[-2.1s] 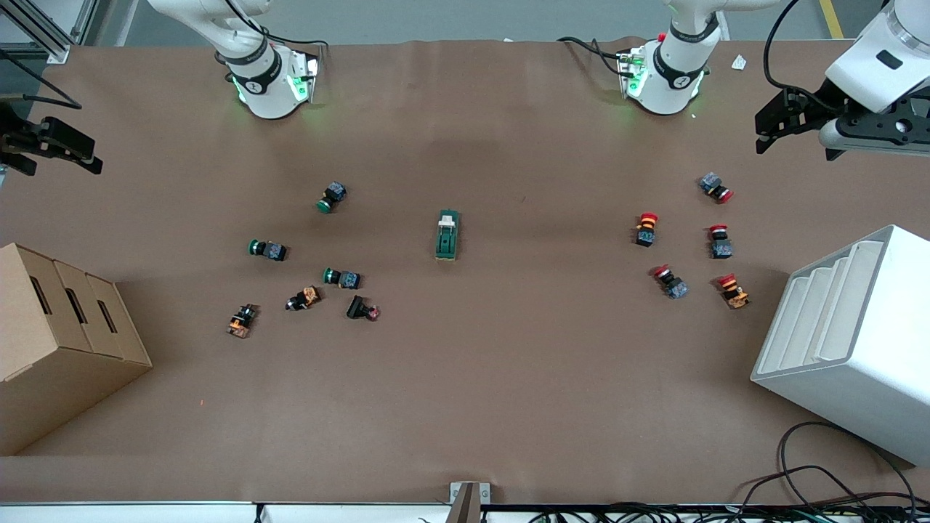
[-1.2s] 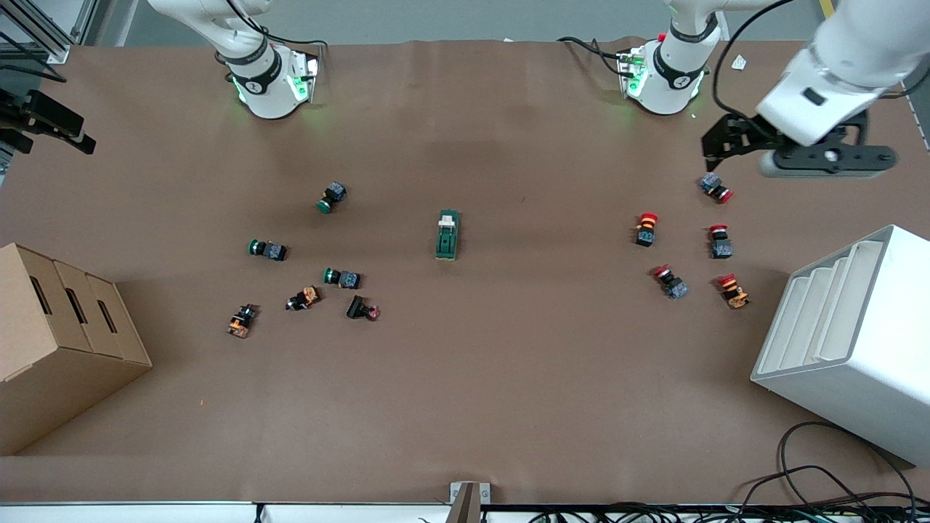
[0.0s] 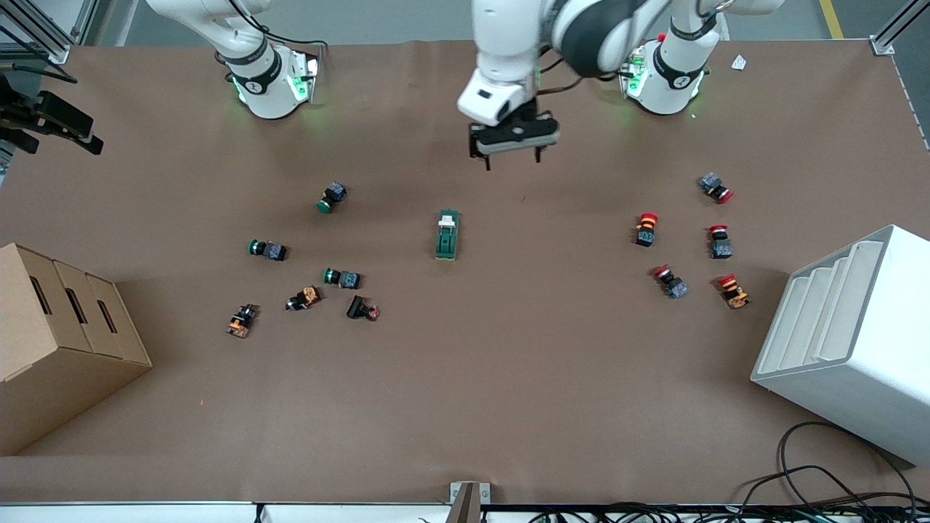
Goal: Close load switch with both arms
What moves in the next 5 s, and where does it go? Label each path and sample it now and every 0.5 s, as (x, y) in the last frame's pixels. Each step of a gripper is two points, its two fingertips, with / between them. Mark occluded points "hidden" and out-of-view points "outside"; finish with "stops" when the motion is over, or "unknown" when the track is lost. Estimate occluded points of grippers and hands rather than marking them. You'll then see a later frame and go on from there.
robot's left gripper: (490, 167)/(536, 160) (452, 175)/(491, 166) (434, 182)/(470, 177) (434, 198)/(469, 197) (435, 209)/(470, 210) stops
robot's right gripper: (39, 148)/(99, 149) (36, 158)/(95, 160) (81, 211)/(134, 214) (162, 238)/(209, 249) (290, 249)/(330, 270) (368, 251)/(403, 271) (406, 238)/(437, 256) (432, 220)/(461, 238) (444, 209)/(473, 228) (448, 210)/(476, 230) (450, 214)/(477, 234)

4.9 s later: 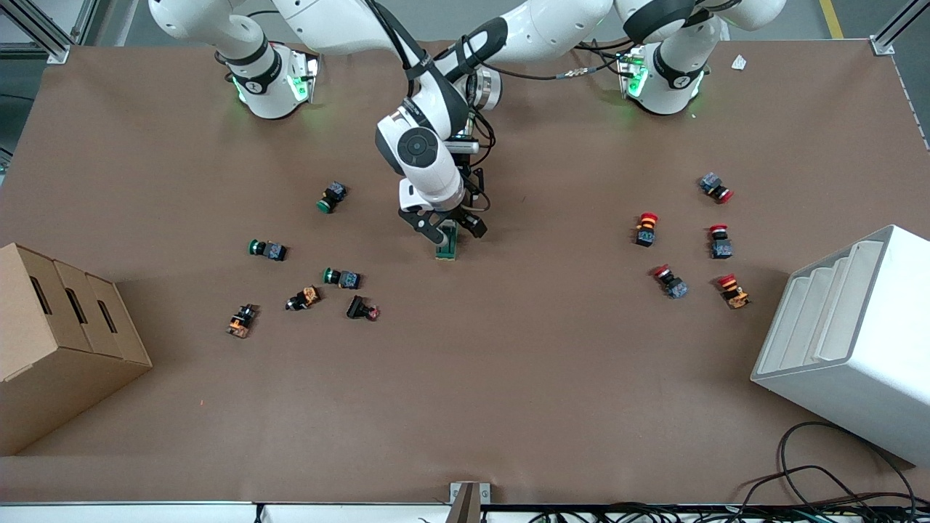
white-handled lever of the green load switch: (448, 224) (448, 225) hidden hidden hidden hidden (445, 250) stops
robot's left gripper: (435, 210)/(469, 212) (434, 211)/(469, 212) (434, 211)/(469, 213) (435, 213)/(470, 215) (435, 214)/(470, 215) (435, 214)/(470, 215) (435, 214)/(470, 215) (424, 208)/(460, 207) (422, 205)/(463, 197) (470, 222)/(519, 212) (546, 219)/(603, 206)
robot's right gripper: (449, 214)/(477, 234) (450, 215)/(477, 235) (447, 239)/(473, 261) (448, 247)/(474, 269) (441, 256)/(467, 278) (440, 260)/(466, 281) (397, 281)/(428, 299) (259, 287)/(300, 294) (155, 267)/(202, 265) (99, 219)/(149, 217) (92, 203)/(145, 202)

